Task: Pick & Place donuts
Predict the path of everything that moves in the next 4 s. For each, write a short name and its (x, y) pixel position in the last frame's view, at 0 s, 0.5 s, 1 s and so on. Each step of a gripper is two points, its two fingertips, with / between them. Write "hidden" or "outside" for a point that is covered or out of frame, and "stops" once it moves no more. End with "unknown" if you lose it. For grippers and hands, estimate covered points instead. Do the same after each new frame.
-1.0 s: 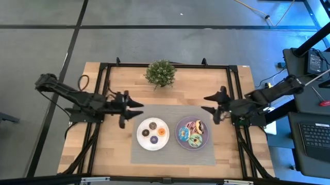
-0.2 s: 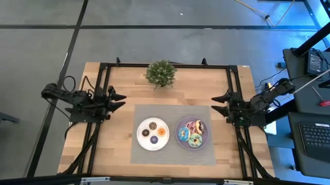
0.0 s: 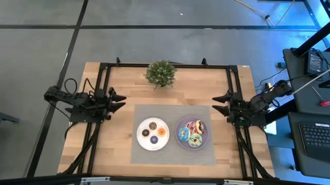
robot's left gripper: (127, 98)/(126, 103) (128, 96)/(128, 101) (129, 95)/(130, 99) (130, 93)/(131, 98) stops

